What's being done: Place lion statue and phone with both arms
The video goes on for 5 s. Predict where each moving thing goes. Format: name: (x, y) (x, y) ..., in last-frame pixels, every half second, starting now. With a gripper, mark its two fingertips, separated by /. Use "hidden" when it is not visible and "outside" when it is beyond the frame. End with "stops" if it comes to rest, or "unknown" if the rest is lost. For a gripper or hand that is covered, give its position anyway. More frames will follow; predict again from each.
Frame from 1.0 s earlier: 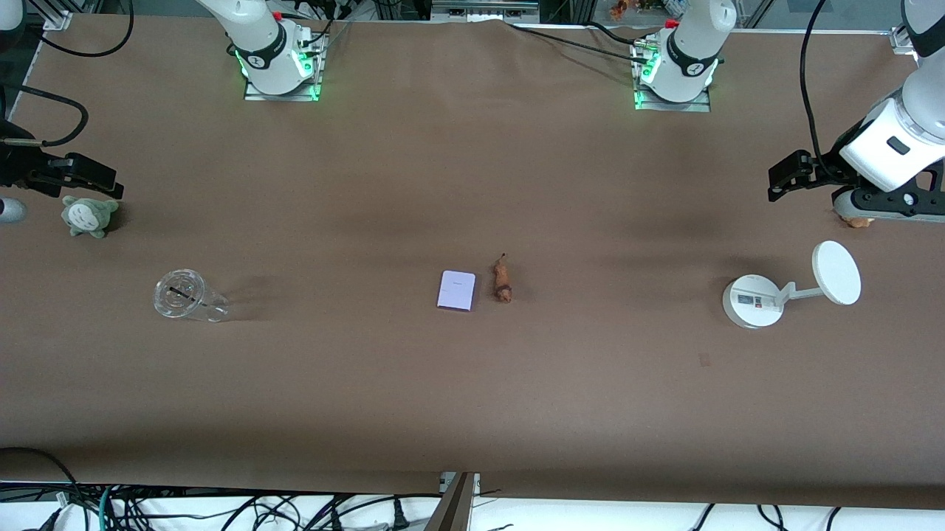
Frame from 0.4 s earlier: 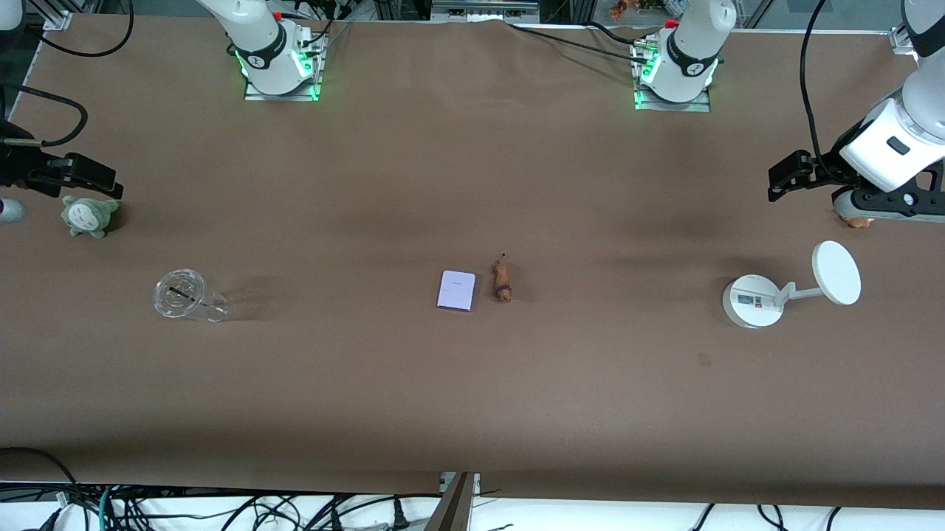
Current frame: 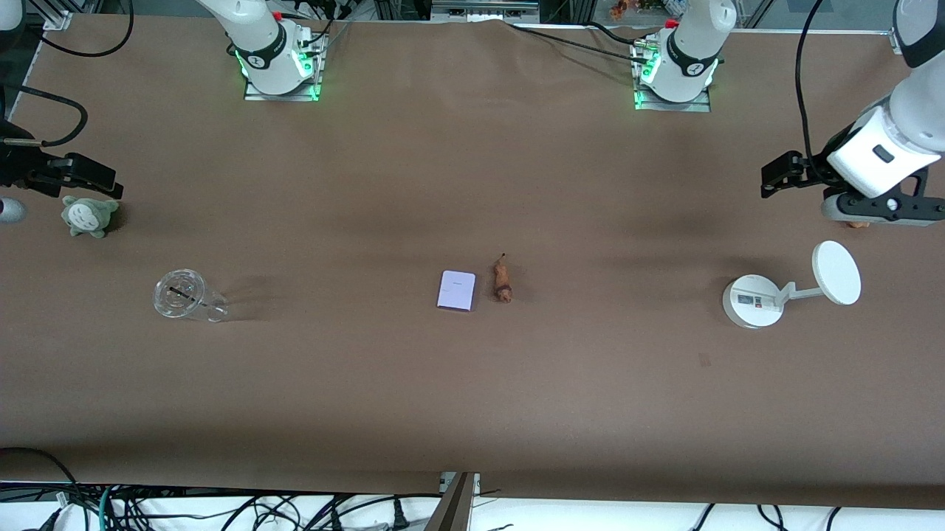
robot's left gripper: (763, 192)/(821, 196) (698, 200)/(749, 208) (583, 251)/(628, 255) (505, 283)/(545, 287) (482, 279)/(518, 281) (493, 283)/(508, 284) (550, 258)/(566, 257) (657, 279)/(675, 278) (712, 305)/(728, 307) (702, 305)/(717, 306) (696, 297)/(710, 298)
robot's right gripper: (61, 192)/(118, 194) (61, 192)/(118, 194) (68, 199)/(124, 201) (95, 220)/(148, 221) (175, 266)/(225, 262) (245, 295)/(291, 297) (331, 304)/(372, 312) (402, 297)/(440, 308) (437, 287)/(474, 296) stops

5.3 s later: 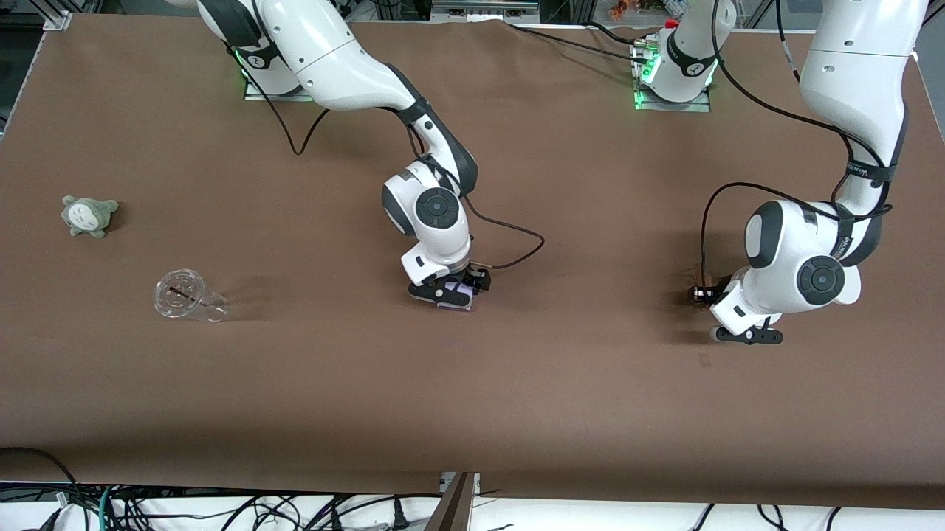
lavender folded phone: (456, 291) (453, 295) (375, 318) (310, 325) (281, 316) stops
robot's left gripper: (693, 298)/(715, 299) (698, 294)/(739, 297) (741, 292)/(791, 295) (801, 272)/(863, 274) (809, 221)/(874, 223) (807, 210)/(871, 212) (794, 208)/(858, 212) (791, 202)/(853, 206) stops
robot's right gripper: (440, 283)/(477, 291) (440, 287)/(472, 293) (372, 316)/(407, 320) (270, 321)/(306, 323) (261, 311)/(295, 313) (260, 307)/(295, 309) (229, 314)/(271, 314) (144, 301)/(196, 295) (91, 245)/(149, 240) (68, 190)/(125, 185) (82, 186)/(139, 182)

